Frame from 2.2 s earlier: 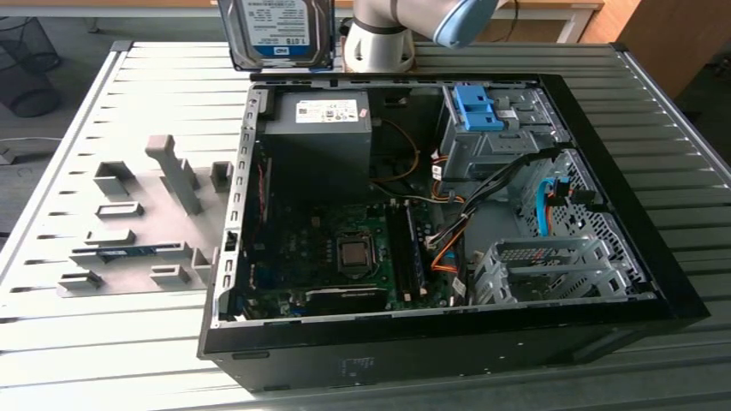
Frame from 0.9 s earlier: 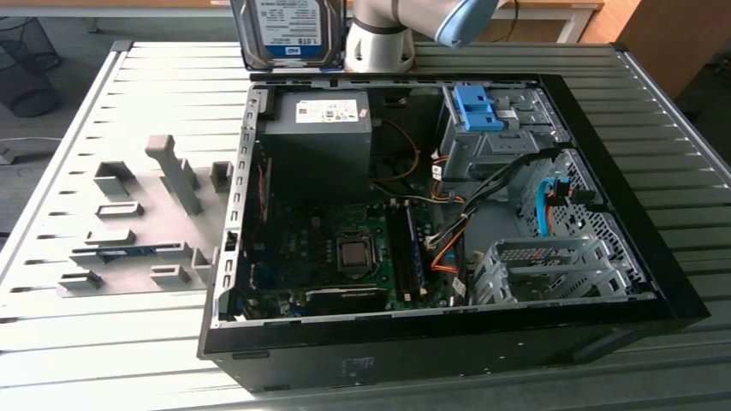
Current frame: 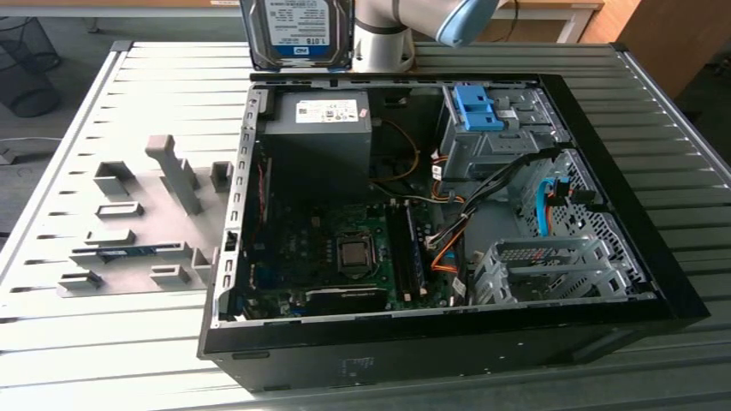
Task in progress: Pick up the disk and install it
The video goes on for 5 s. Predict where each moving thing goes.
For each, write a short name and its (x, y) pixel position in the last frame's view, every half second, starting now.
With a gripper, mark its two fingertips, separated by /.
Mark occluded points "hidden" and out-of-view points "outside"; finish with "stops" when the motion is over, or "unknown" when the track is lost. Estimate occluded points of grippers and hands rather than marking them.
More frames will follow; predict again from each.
hard disk in blue caddy: (297, 3) (303, 3) (308, 3) (311, 3) (315, 3) (319, 3) (322, 3) (327, 3) (330, 3) (334, 3) (340, 3)

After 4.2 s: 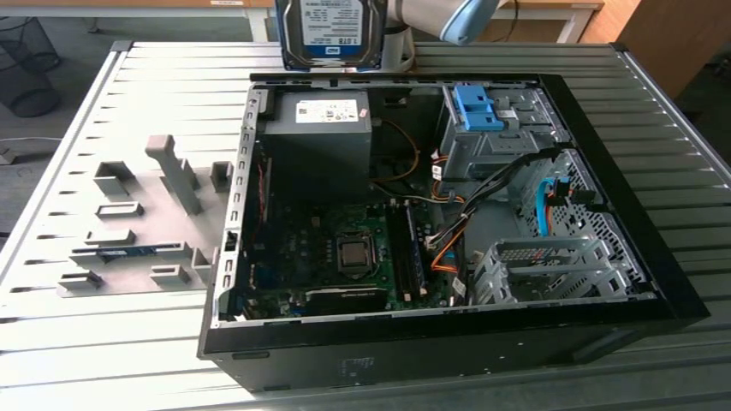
hard disk in blue caddy: (331, 3) (337, 3) (342, 3) (347, 3) (355, 3) (362, 3) (367, 3) (367, 4) (368, 5) (368, 8) (370, 11)

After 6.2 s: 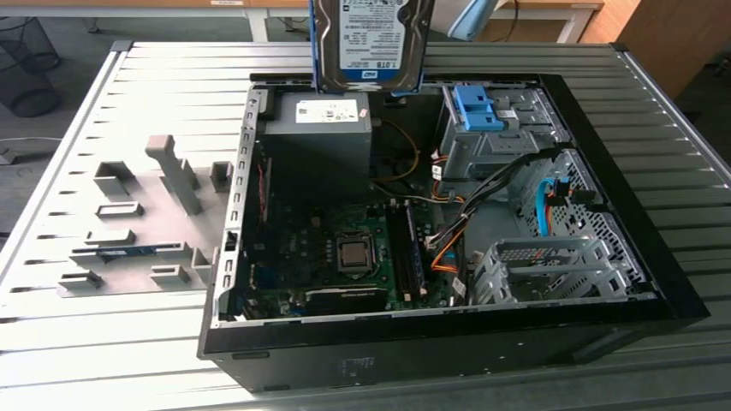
hard disk in blue caddy: (372, 19) (372, 21) (373, 22) (376, 23) (384, 23) (393, 23) (402, 23) (407, 24) stops

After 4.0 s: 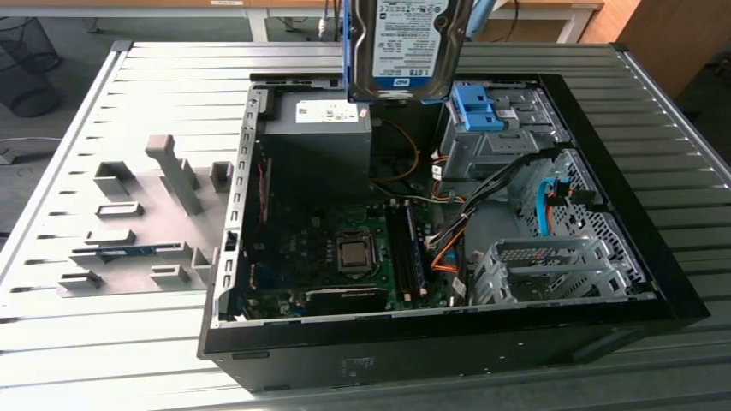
hard disk in blue caddy: (409, 26) (409, 27) (410, 28) (410, 28) (411, 31) (412, 36) (415, 43) (419, 51) (422, 59) (425, 66) (427, 73)
black two-finger gripper: outside outside outside outside outside outside (382, 11)/(380, 0) (383, 18)/(382, 6) (385, 27)/(384, 13) (387, 34)/(386, 19) (389, 42)/(387, 27)

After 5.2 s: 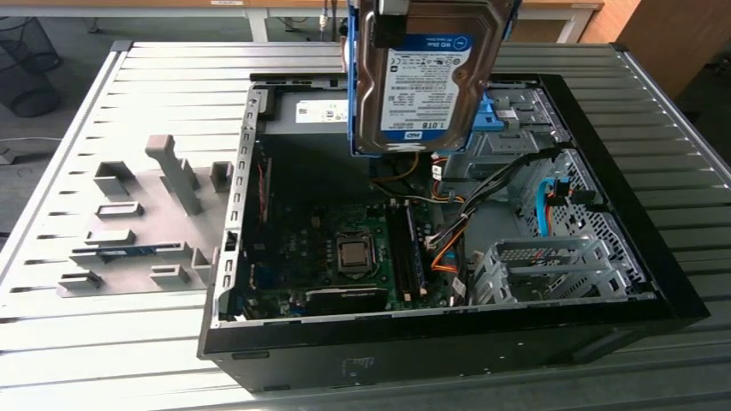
hard disk in blue caddy: (428, 75) (430, 81) (435, 85) (445, 85) (454, 85) (464, 85) (470, 91) (476, 98) (480, 106) (483, 115) (487, 123)
black two-finger gripper: (389, 45)/(387, 30) (390, 50)/(388, 35) (395, 54)/(393, 38) (407, 54)/(404, 38) (418, 54)/(415, 38) (429, 55)/(426, 39) (436, 63)/(432, 47) (443, 70)/(439, 54) (446, 80)/(442, 63) (449, 91)/(444, 74) (452, 101)/(447, 83)

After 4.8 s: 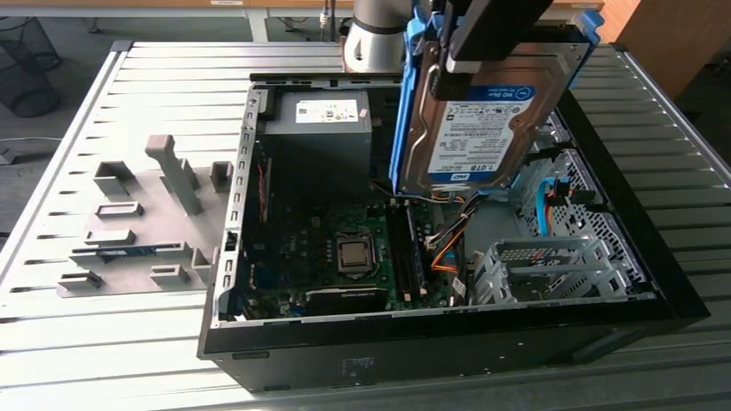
hard disk in blue caddy: (484, 120) (490, 128) (497, 136) (508, 144) (518, 151) (528, 159) (545, 165) (559, 168) (567, 170) (574, 174) (581, 178)
black two-finger gripper: (450, 97)/(445, 80) (456, 106)/(450, 88) (464, 116)/(458, 97) (475, 125)/(469, 106) (487, 135)/(479, 116) (498, 144)/(490, 125) (518, 151)/(509, 131) (535, 155)/(525, 135) (543, 156)/(533, 137) (551, 161)/(540, 141) (558, 167)/(547, 147)

